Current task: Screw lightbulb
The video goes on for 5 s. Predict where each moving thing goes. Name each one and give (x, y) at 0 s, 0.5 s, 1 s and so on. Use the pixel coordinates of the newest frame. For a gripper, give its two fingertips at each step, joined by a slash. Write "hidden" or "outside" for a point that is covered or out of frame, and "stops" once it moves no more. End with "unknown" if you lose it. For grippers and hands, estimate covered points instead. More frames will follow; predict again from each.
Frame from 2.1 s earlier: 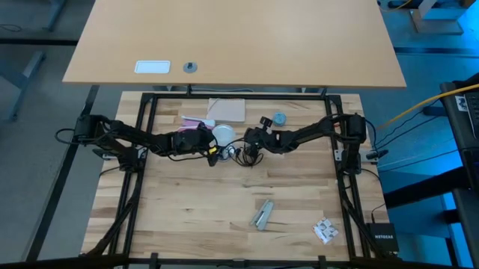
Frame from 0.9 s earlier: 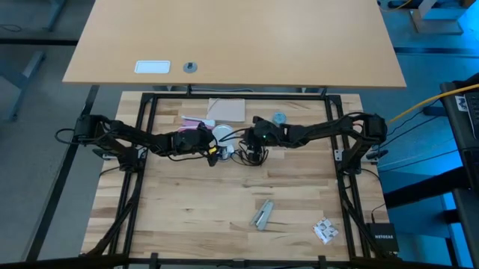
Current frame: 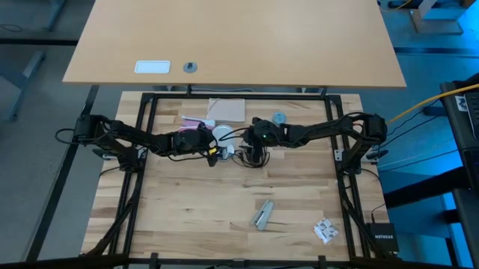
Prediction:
coiled black power cord: (251, 157) (252, 157) (253, 153) (253, 151) (254, 145) (254, 134) (251, 128) stops
robot's right gripper: (239, 146)/(240, 136) (237, 162)/(237, 149) (235, 166)/(238, 155) (235, 165)/(237, 158) (238, 158)/(238, 157) (241, 145)/(241, 145) (239, 136)/(239, 136) (234, 144)/(236, 140) (231, 158)/(233, 148) (228, 164)/(230, 154) (229, 163)/(231, 152)

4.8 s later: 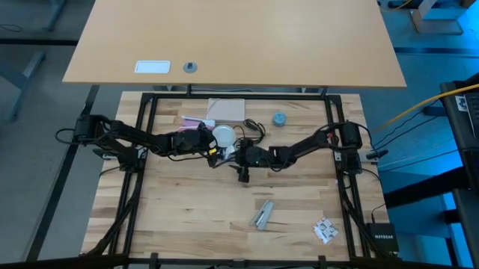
white light bulb: (224, 137) (224, 137) (224, 137) (224, 137) (224, 136) (225, 137) (225, 138) (224, 138) (224, 138) (232, 137) (241, 137)
round white bulb socket: (225, 151) (225, 151) (225, 151) (225, 150) (226, 149) (226, 150) (225, 151) (225, 151) (225, 151) (230, 146) (234, 142)
coiled black power cord: (251, 131) (251, 131) (251, 131) (252, 132) (248, 128) (245, 128) (245, 128) (245, 128) (245, 128) (245, 122) (246, 117)
robot's right gripper: (229, 165)/(231, 154) (228, 161)/(229, 154) (227, 162)/(228, 155) (230, 158)/(232, 152) (233, 150)/(236, 145) (231, 151)/(234, 145) (226, 161)/(228, 155) (226, 161)/(228, 156) (229, 160)/(231, 154) (234, 160)/(236, 154) (238, 155)/(239, 149)

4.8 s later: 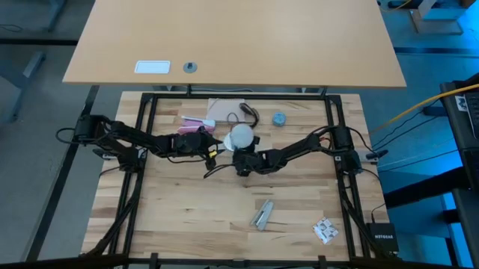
coiled black power cord: (245, 117) (246, 117) (246, 117) (246, 117) (246, 117) (246, 117) (246, 117) (246, 117) (249, 118) (253, 120) (254, 121)
robot's left gripper: (223, 144)/(225, 150) (222, 144)/(224, 151) (221, 141)/(224, 148) (220, 136)/(223, 143) (220, 136)/(222, 143) (219, 133)/(222, 145) (225, 133)/(228, 145) (230, 134)/(232, 146) (233, 136)/(233, 148) (239, 135)/(240, 147) (239, 136)/(239, 144)

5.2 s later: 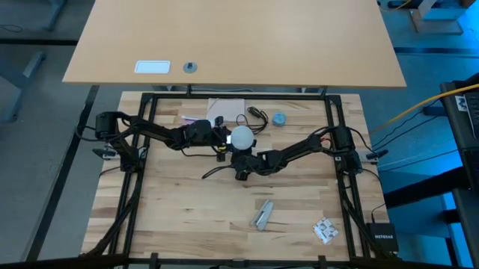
robot's right gripper: (235, 157)/(237, 151) (235, 156)/(237, 150) (243, 161)/(244, 155) (246, 157)/(248, 152) (240, 158)/(240, 152) (237, 153)/(237, 148) (242, 151)/(242, 149) (250, 147)/(251, 146) (250, 150)/(250, 148) (236, 156)/(236, 154) (235, 156)/(235, 155)

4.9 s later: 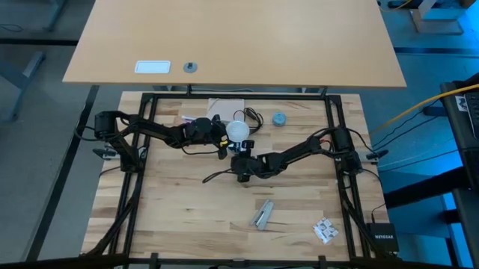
coiled black power cord: (250, 120) (250, 120) (250, 120) (250, 120) (250, 120) (250, 120) (248, 120) (243, 118) (238, 117) stops
pale grey notebook: (226, 111) (226, 111) (226, 111) (226, 111) (226, 111) (226, 111) (224, 111) (219, 111) (214, 111) stops
robot's right gripper: (235, 156)/(235, 154) (234, 155)/(235, 154) (234, 155)/(234, 153) (233, 160)/(233, 156) (234, 158)/(234, 151) (236, 153)/(236, 151) (242, 153)/(242, 152) (245, 149)/(245, 149) (256, 146)/(256, 146) (251, 149)/(251, 148) (242, 157)/(243, 152)

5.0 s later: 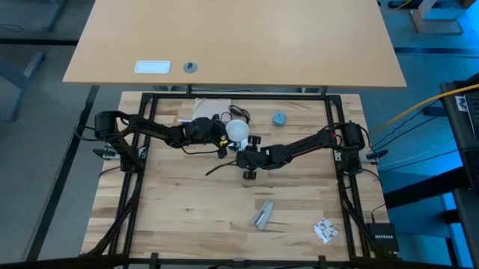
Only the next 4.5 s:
coiled black power cord: (237, 117) (237, 117) (237, 117) (236, 116) (230, 116) (225, 119) stops
pale grey notebook: (212, 111) (212, 111) (212, 111) (211, 111) (204, 111) (198, 111) stops
robot's right gripper: (242, 157)/(243, 152) (237, 156)/(237, 151) (239, 152)/(239, 150) (244, 150)/(244, 150) (255, 147)/(255, 147) (256, 153)/(256, 153) (272, 154)/(271, 154) (293, 137)/(294, 136) (299, 140)/(299, 139) (277, 155)/(278, 154)

